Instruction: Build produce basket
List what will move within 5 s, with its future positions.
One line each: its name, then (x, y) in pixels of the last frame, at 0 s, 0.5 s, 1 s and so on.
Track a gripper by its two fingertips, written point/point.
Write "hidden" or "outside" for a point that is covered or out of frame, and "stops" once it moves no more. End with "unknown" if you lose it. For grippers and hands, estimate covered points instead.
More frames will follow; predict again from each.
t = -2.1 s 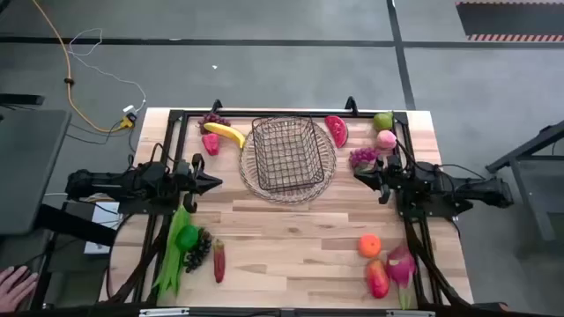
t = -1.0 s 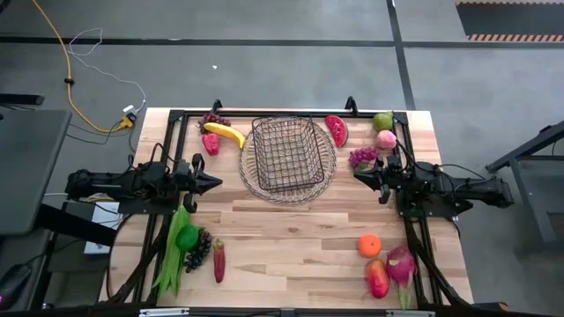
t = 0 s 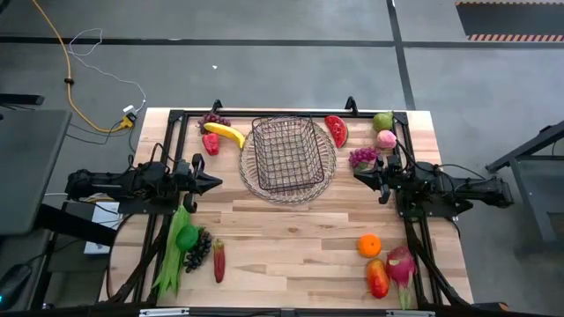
robot's right gripper: (354, 175)/(354, 175) (354, 175)/(354, 175) (354, 175)/(354, 175) (354, 175)/(354, 175) (354, 175)/(354, 175) (354, 175)/(354, 175) (354, 175)/(354, 175) (358, 162)/(358, 161) (362, 139)/(373, 131) (349, 126)/(366, 121) (342, 127)/(358, 125)

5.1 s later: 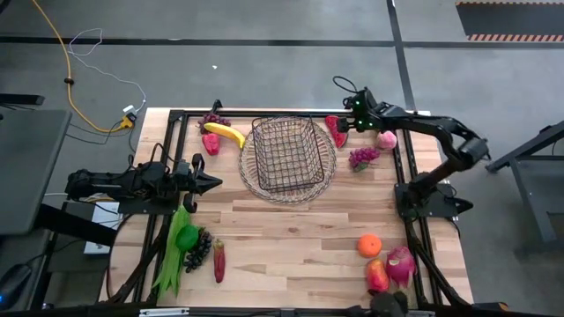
watermelon slice: (337, 130) (337, 130) (336, 130) (333, 131) (321, 132) (309, 134) (299, 137) (295, 140) (292, 142) (289, 144) (286, 146)
robot's right gripper: (339, 128)/(355, 127) (333, 127)/(349, 127) (335, 128)/(345, 128) (338, 126)/(343, 126) (343, 105)/(347, 105) (313, 128)/(317, 126) (301, 130)/(307, 129) (297, 134)/(303, 133) (296, 134)/(305, 132) (293, 126)/(305, 120) (338, 161)/(349, 151)

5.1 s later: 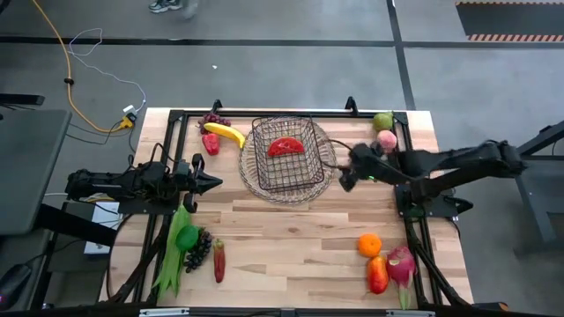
red bell pepper: (211, 144) (211, 144) (211, 144) (211, 144) (211, 144) (211, 144) (211, 144) (211, 144) (211, 144) (213, 143) (224, 142)
robot's left gripper: (222, 182)/(222, 182) (222, 181)/(222, 181) (219, 173)/(219, 173) (217, 148)/(220, 158) (203, 131)/(219, 140) (198, 138)/(215, 142) (200, 140)/(218, 140) (202, 143)/(219, 143) (201, 144)/(218, 144) (205, 143)/(215, 144) (220, 131)/(230, 136)
robot's right gripper: (338, 167)/(348, 157) (330, 184)/(332, 170) (330, 181)/(333, 167) (330, 180)/(333, 166) (330, 179)/(333, 167) (326, 177)/(331, 166) stops

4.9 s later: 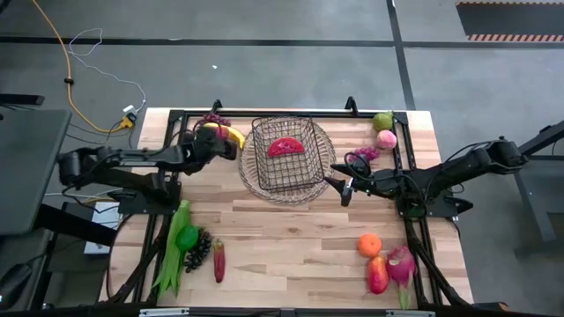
red bell pepper: (219, 137) (243, 164) (242, 169) (241, 174) (248, 167) (266, 147) (280, 148) (278, 152) stops
robot's left gripper: (216, 134)/(227, 138) (244, 164)/(247, 177) (241, 178)/(242, 192) (241, 175)/(242, 189) (245, 163)/(250, 176) (270, 141)/(274, 154) (275, 144)/(279, 156) (274, 147)/(276, 158) (273, 144)/(276, 160) (279, 135)/(283, 151) (277, 136)/(282, 154)

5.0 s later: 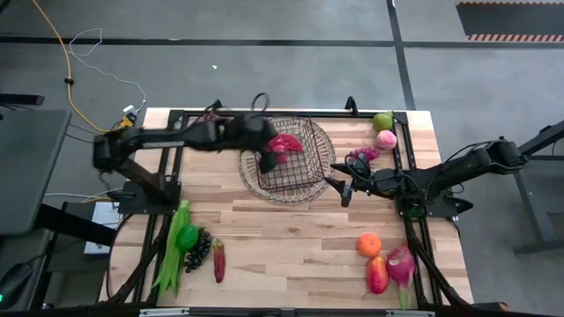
robot's left gripper: (277, 136)/(282, 154) (245, 160)/(248, 180) (237, 160)/(241, 180) stops
robot's right gripper: (324, 178)/(330, 166) (324, 178)/(330, 166) (324, 178)/(330, 166) (326, 164)/(334, 155) (362, 131)/(376, 130) (378, 130)/(392, 131) (377, 131)/(392, 131) (372, 136)/(392, 136) (372, 136)/(392, 137) (377, 137)/(397, 139) (378, 140)/(396, 140)

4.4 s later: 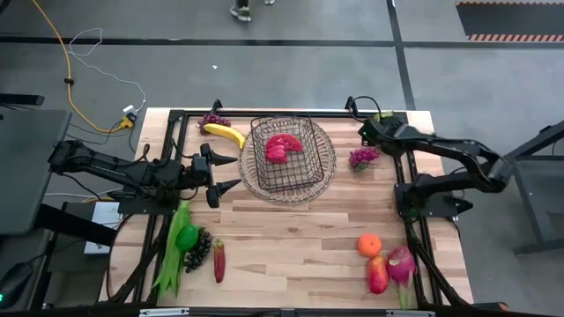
pink peach: hidden hidden hidden hidden (375, 129) (342, 129) (327, 143) hidden hidden hidden hidden
robot's right gripper: (378, 137)/(397, 139) (378, 139)/(397, 140) (377, 142)/(396, 141) (378, 140)/(394, 138) (375, 127)/(393, 126) (323, 137)/(332, 125) (318, 149)/(323, 132) (295, 147)/(300, 128) (293, 154)/(293, 137) stops

